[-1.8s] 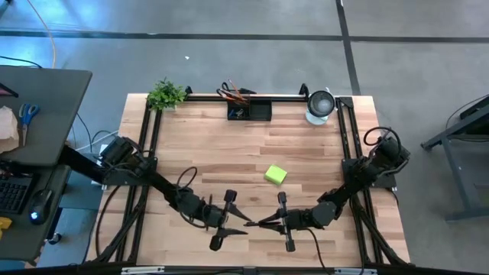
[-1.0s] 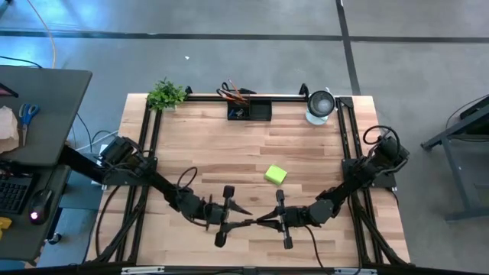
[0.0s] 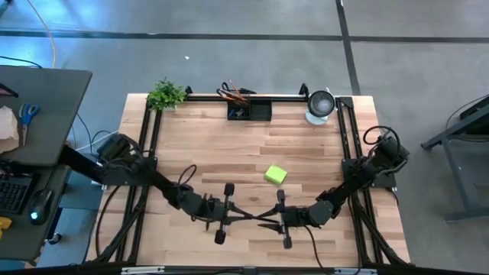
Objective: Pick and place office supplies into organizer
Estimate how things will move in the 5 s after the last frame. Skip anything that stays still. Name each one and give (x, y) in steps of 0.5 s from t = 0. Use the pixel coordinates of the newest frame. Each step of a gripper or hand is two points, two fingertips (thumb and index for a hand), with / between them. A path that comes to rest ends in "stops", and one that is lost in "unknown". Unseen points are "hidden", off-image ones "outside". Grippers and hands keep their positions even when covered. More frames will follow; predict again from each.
black pen: (264, 219) (257, 199) (250, 162) (245, 113) (241, 93) (238, 92) (235, 92) (235, 92) (235, 92) (235, 92) hidden
hand on the left: outside outside outside outside outside outside (206, 269)/(181, 251) outside (193, 273)/(178, 259) (193, 273)/(179, 257) (196, 273)/(182, 262)
robot's left gripper: (252, 217)/(252, 217) (249, 208)/(249, 208) (241, 143)/(241, 143) (233, 92)/(233, 92) (235, 90)/(235, 90) (232, 88)/(234, 90) (227, 85)/(233, 89) (226, 102)/(230, 107) (222, 99)/(227, 106) (219, 88)/(224, 94) (224, 101)/(227, 108)
robot's right gripper: (258, 225)/(257, 218) (258, 223)/(257, 213) (269, 218)/(270, 208) (271, 216)/(272, 207) (275, 219)/(275, 211) stops

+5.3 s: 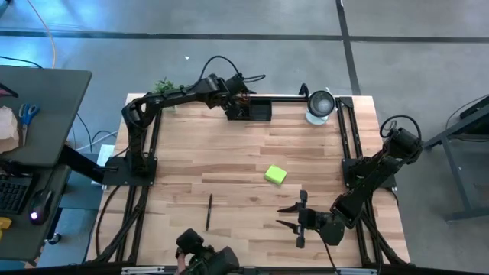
robot's left gripper: (221, 93)/(226, 99) (222, 100)/(226, 106) (224, 93)/(229, 99) (218, 95)/(222, 101) (208, 118)/(212, 126) (213, 154)/(215, 163) (211, 188)/(215, 197) (214, 200)/(217, 208) (204, 205)/(208, 213) (206, 200)/(211, 206) (207, 199)/(211, 206)
robot's right gripper: (276, 220)/(277, 212) (276, 221)/(277, 213) (276, 221)/(277, 212) (277, 221)/(278, 213) (277, 225)/(278, 216) (278, 226)/(278, 218) (274, 217)/(275, 209) (268, 216)/(269, 209) (266, 213)/(267, 206) stops

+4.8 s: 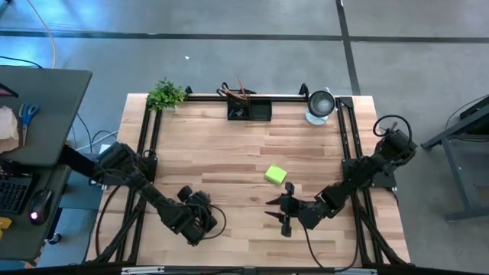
black pen: (209, 212) (206, 212) (206, 211) hidden hidden hidden (206, 214) (206, 213) (206, 213) (217, 205) (240, 190)
robot's left gripper: (206, 200)/(211, 206) (206, 198)/(210, 205) (210, 202)/(210, 203) (227, 210)/(227, 211) (214, 209)/(214, 210) (195, 223)/(195, 223) (194, 217)/(196, 229) (194, 215)/(197, 227) (195, 214)/(199, 227) (201, 217)/(205, 231) (205, 213)/(210, 227)
robot's right gripper: (265, 212)/(266, 204) (265, 212)/(266, 204) (265, 212)/(266, 204) (258, 204)/(259, 197) (249, 207)/(249, 199) (230, 218)/(228, 210) (218, 216)/(215, 209) (218, 215)/(215, 208) (218, 210)/(217, 208) (222, 203)/(222, 202) (240, 196)/(240, 195)

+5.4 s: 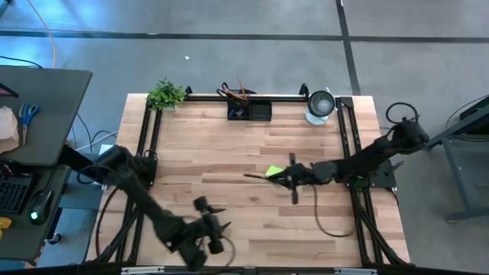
black pen: (259, 177) (270, 182) (276, 185) (276, 185) (275, 184) (276, 184) (278, 178) (263, 134) (245, 91) (236, 90) (235, 93)
robot's left gripper: (225, 210)/(229, 222) (260, 209)/(260, 217) (257, 190)/(256, 194) (268, 182)/(268, 192) (270, 175)/(271, 185) (270, 178)/(270, 180) (270, 172)/(270, 173) (262, 139)/(262, 140) (242, 97)/(243, 98) (235, 85)/(235, 86) (236, 90)/(237, 91)
robot's right gripper: (267, 180)/(267, 179) (284, 190)/(284, 188) (287, 188)/(287, 187) (285, 188)/(285, 186) (285, 188)/(285, 186) (285, 187)/(285, 186) (284, 186)/(284, 183) (284, 178)/(286, 170) (284, 164)/(288, 156) (280, 150)/(283, 144) (278, 145)/(281, 140)

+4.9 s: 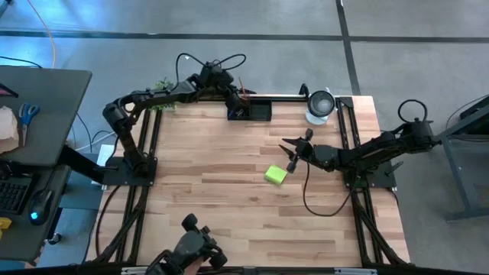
green sticky note pad: (276, 175) (276, 175) (276, 175) (276, 175) (276, 175) (276, 175) (271, 158) (266, 141) hidden hidden hidden
robot's left gripper: (236, 89)/(237, 90) (235, 89)/(237, 91) (232, 84)/(235, 88) (241, 101)/(244, 106) (251, 134)/(251, 139) (251, 150)/(251, 153) (248, 154)/(249, 156) (251, 146)/(250, 148) (242, 151)/(242, 152) (233, 155)/(233, 155) (233, 156)/(233, 156)
robot's right gripper: (279, 145)/(281, 140) (279, 144)/(282, 139) (276, 161)/(277, 155) (283, 182)/(282, 176) (285, 181)/(284, 176) (281, 182)/(279, 177) (279, 178)/(278, 177) (266, 156)/(266, 156) (264, 115)/(264, 115) (261, 109)/(261, 109) (261, 109)/(262, 108)

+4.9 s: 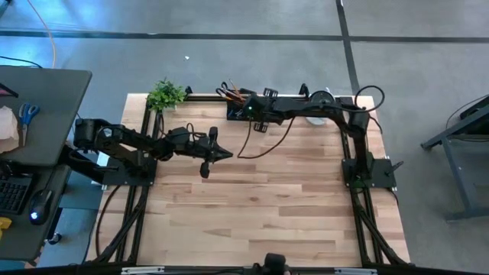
hand on the right: outside outside outside outside outside (271, 273)/(280, 266) (272, 273)/(281, 267) (274, 273)/(283, 266) (272, 273)/(280, 259) (272, 273)/(279, 257) (272, 271)/(280, 255)
robot's right gripper: (262, 109)/(262, 108) (259, 115)/(260, 111) (259, 129)/(259, 127) (260, 126)/(260, 126) (259, 127)/(259, 127) (262, 127)/(262, 127) (257, 119)/(257, 119) (262, 122)/(262, 122) (264, 111)/(263, 107) stops

